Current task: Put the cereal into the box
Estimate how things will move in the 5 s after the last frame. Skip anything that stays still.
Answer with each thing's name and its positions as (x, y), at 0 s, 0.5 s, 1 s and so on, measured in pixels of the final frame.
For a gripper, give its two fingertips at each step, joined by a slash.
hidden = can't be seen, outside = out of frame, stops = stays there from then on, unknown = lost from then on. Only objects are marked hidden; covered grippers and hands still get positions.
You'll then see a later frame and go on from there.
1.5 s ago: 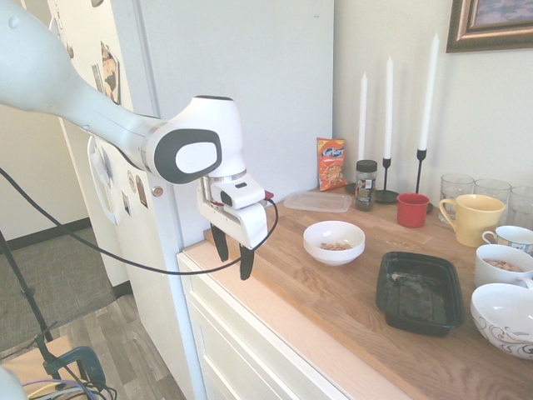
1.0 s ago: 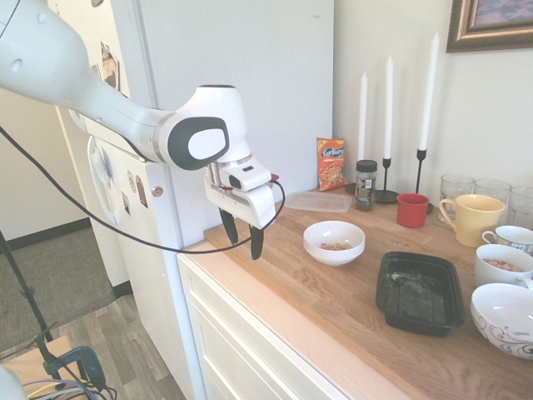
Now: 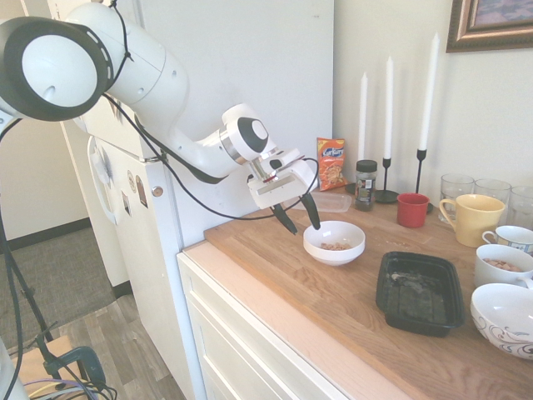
white bowl: (334, 242) (336, 244) (339, 245) (340, 246) (343, 248) (346, 244) (350, 228) (355, 212) (377, 218) (390, 223) (396, 228)
ring-shaped cereal: (336, 248) (338, 249) (340, 250) (342, 251) (344, 253) (347, 250) (351, 235) (354, 220) (374, 226) (385, 232) (392, 238)
robot gripper: (296, 233)/(318, 229) (306, 239)/(330, 235) (317, 244)/(342, 241) (323, 247)/(342, 246) (325, 248)/(334, 249) (326, 244)/(330, 246) (329, 225)/(333, 227) (331, 205)/(336, 208) (352, 203)/(357, 207) (366, 203)/(370, 206) (376, 205)/(380, 208)

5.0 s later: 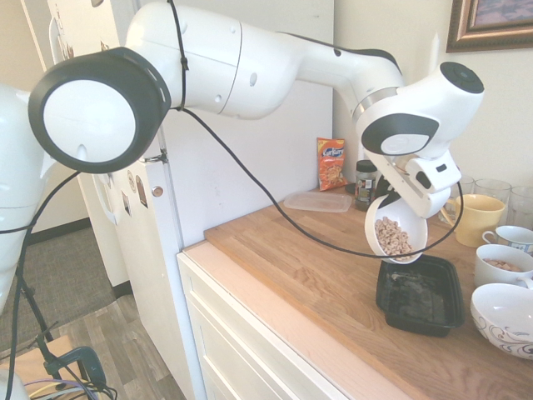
white bowl: (396, 228) (400, 232) (404, 235) (408, 238) (407, 240) (408, 242) (410, 239) (399, 222) (371, 194) (354, 209) (343, 214)
ring-shaped cereal: (392, 238) (399, 247) (405, 255) (411, 263) (412, 276) (414, 289) (415, 293) stops
robot gripper: (376, 205)/(380, 208) (385, 207)/(389, 210) (394, 209)/(398, 212) (403, 212)/(406, 214) (405, 215)/(409, 218) (411, 219)/(414, 222) (414, 217)/(417, 221) (397, 202)/(400, 206) (353, 175)/(356, 178) (332, 199)/(337, 202) (322, 213)/(327, 215)

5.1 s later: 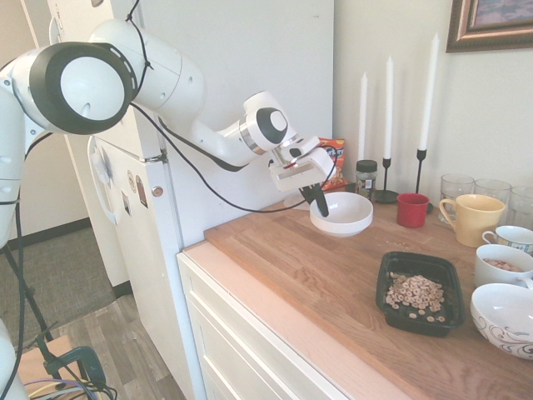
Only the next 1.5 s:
white bowl: (341, 214) (335, 222) (329, 230) (323, 238)
robot gripper: (321, 214)/(326, 217) (315, 222)/(320, 224) (310, 230)/(315, 232) (304, 238)/(310, 239)

